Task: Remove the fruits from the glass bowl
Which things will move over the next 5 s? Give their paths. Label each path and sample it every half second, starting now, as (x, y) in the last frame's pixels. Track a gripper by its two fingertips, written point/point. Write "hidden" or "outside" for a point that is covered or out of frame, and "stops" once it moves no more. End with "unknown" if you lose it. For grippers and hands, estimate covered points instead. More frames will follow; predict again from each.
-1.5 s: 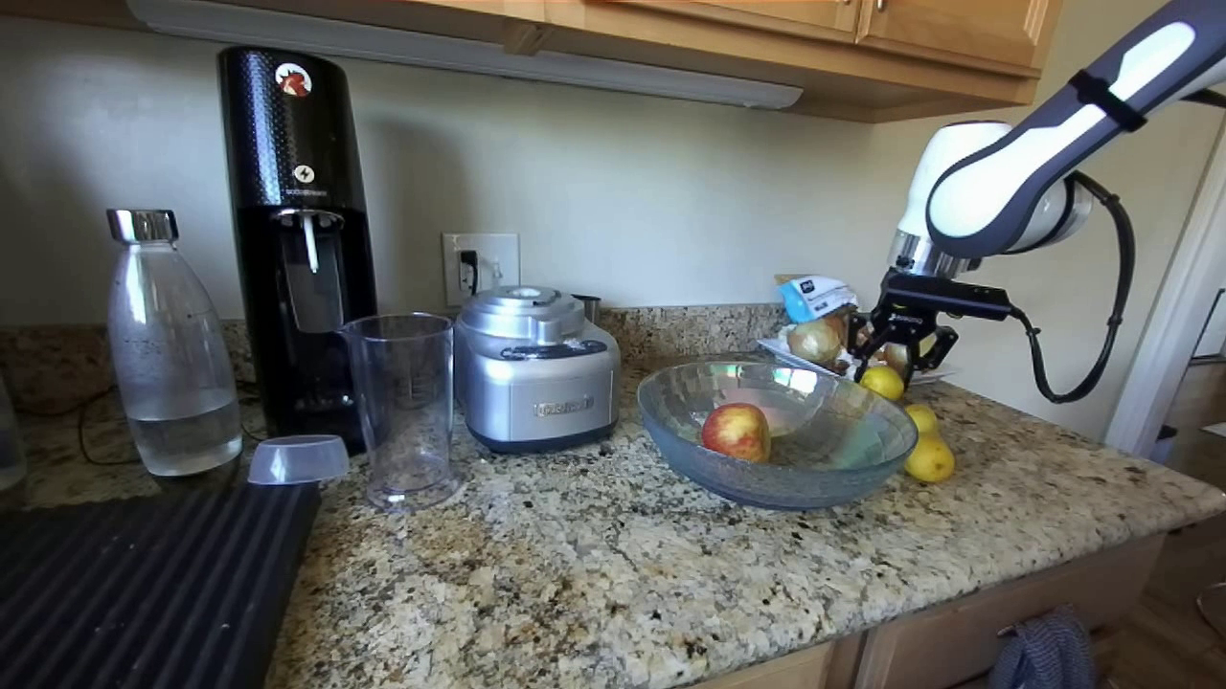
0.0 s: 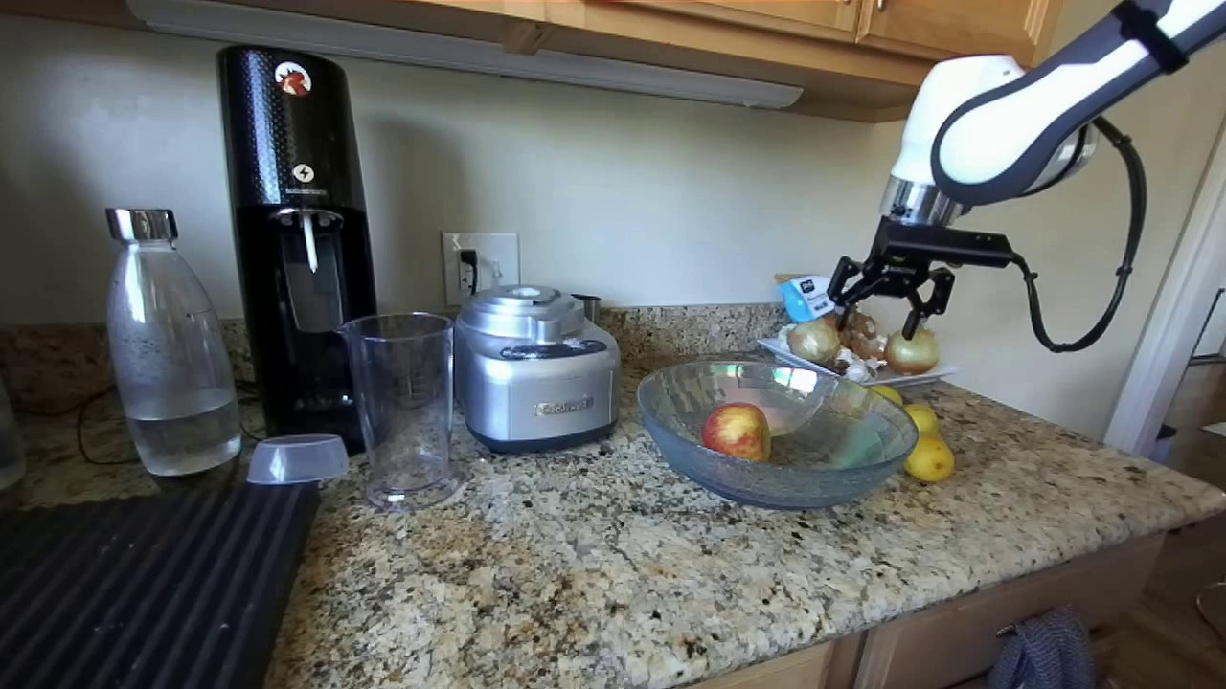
red-yellow apple: (736, 434) (736, 434) (736, 434) (736, 434) (736, 434) (736, 434) (736, 434) (735, 435) (732, 436) (732, 420) (764, 346)
gripper: (903, 338)/(842, 331) (901, 301)/(833, 294) (856, 325)/(788, 323) (821, 385)/(770, 396) (783, 412)/(755, 436) (767, 412)/(758, 447) (752, 416)/(749, 453) (747, 427)/(745, 465) (741, 432)/(737, 468) (742, 421)/(729, 450) (784, 354)/(752, 366)

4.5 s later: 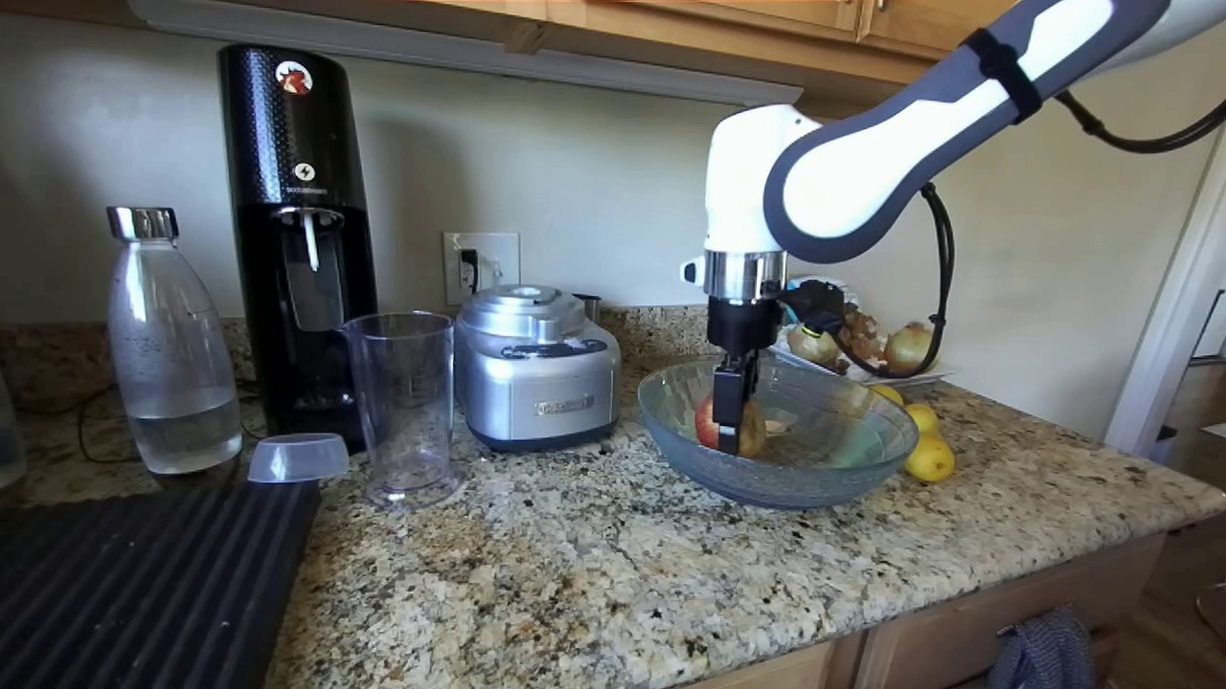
red-yellow apple: (730, 425) (762, 351) (824, 291) (885, 309) (940, 333) (969, 360) (972, 365) (956, 373) (945, 389) stops
gripper: (741, 423)/(729, 453) (780, 360)/(750, 372) (843, 302)/(797, 308) (927, 308)/(869, 312) (974, 346)/(907, 344) (1006, 379)/(935, 368) (1008, 379)/(936, 368) (991, 391)/(926, 377) (974, 411)/(914, 397) (978, 398)/(914, 383) (995, 369)/(927, 357)

